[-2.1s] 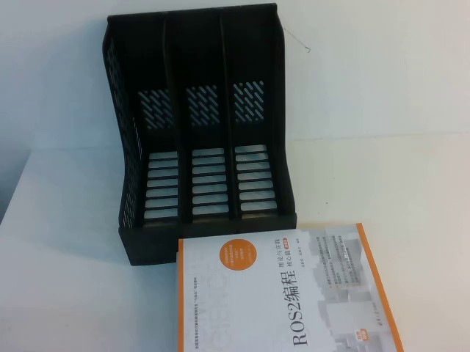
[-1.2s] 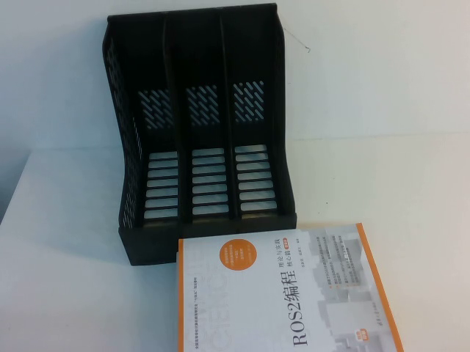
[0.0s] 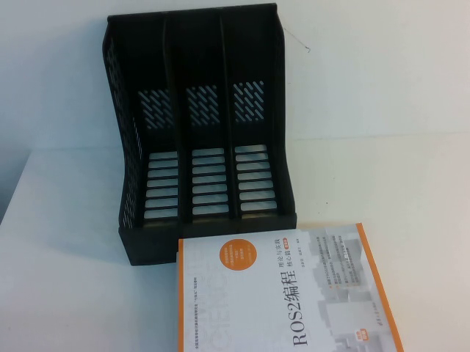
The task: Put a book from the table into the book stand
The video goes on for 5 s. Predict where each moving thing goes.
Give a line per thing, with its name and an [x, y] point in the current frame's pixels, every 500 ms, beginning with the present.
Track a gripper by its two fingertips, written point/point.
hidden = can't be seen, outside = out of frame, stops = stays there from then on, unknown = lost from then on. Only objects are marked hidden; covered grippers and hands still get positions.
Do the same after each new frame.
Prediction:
robot's left gripper: outside outside outside outside outside outside outside outside outside [45, 246]/[45, 246] [114, 292]/[114, 292]

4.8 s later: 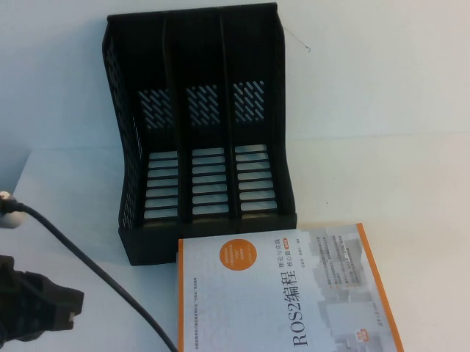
white and orange ROS2 book: [281, 303] [281, 303] [278, 303] [267, 304] [256, 304] [245, 305] [242, 306] [242, 306] [241, 306] [237, 307] [236, 307]
robot's left gripper: [103, 290]/[103, 290] [114, 258]/[114, 258] [105, 262]/[105, 262] [95, 277]/[95, 277] [95, 276]/[95, 276] [99, 272]/[99, 272] [101, 258]/[101, 258] [70, 265]/[70, 265] [107, 313]/[107, 313] [161, 326]/[161, 326] [168, 310]/[168, 310]
robot's right gripper: outside [445, 276]/[445, 276] [416, 292]/[416, 292] [405, 308]/[405, 308] [370, 294]/[371, 294] [349, 297]/[349, 297] [351, 300]/[351, 300] [351, 300]/[351, 300] [341, 305]/[341, 305] [338, 306]/[338, 306] [338, 290]/[338, 290]

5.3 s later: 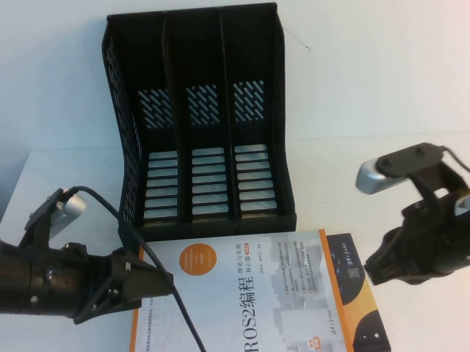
white and orange ROS2 book: [236, 307] [236, 307] [236, 307] [236, 307] [236, 307] [237, 306] [237, 302] [183, 276] [118, 169] [97, 126] [87, 104]
robot's left gripper: [170, 293]/[196, 280] [115, 274]/[135, 261] [153, 285]/[162, 272] [146, 294]/[166, 269] [177, 307]/[196, 284] [188, 301]/[191, 296] [184, 286]/[188, 282] [157, 254]/[163, 253] [78, 113]/[86, 111] [56, 42]/[64, 38] [66, 20]/[74, 16]
robot's right gripper: [367, 271]/[367, 271] [418, 264]/[418, 264] [413, 249]/[413, 249] [411, 249]/[411, 249] [409, 245]/[409, 245] [408, 243]/[408, 243] [408, 242]/[408, 242] [408, 242]/[408, 242] [408, 245]/[408, 245] [409, 256]/[409, 256] [408, 257]/[408, 257]

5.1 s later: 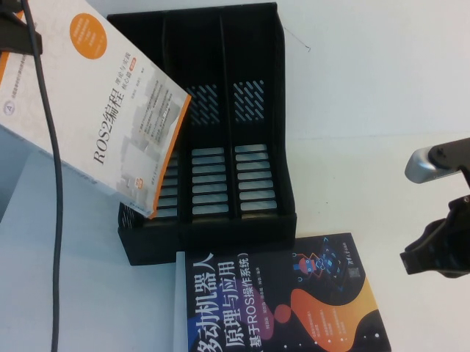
white and orange ROS2 book: [85, 100] [68, 115] [56, 92] [63, 79] [83, 91] [115, 125] [147, 129] [164, 131] stops
robot's left gripper: [64, 19]/[72, 15] [45, 31]/[53, 27] [29, 17]/[39, 14] outside [67, 2]/outside [128, 50]/[136, 49] [116, 48]/[150, 43] [76, 4]/[77, 4] [4, 54]/[5, 54] outside [6, 203]/[6, 203]
robot's right gripper: [408, 257]/[408, 257] [405, 254]/[405, 254] [403, 254]/[403, 254] [402, 254]/[402, 254] [401, 249]/[401, 249] [396, 251]/[396, 251] [405, 243]/[405, 243] outside outside outside outside

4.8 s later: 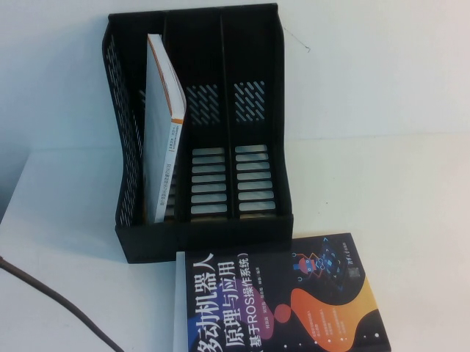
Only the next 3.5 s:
robot's left gripper: outside [6, 228]/[6, 228] outside outside stops

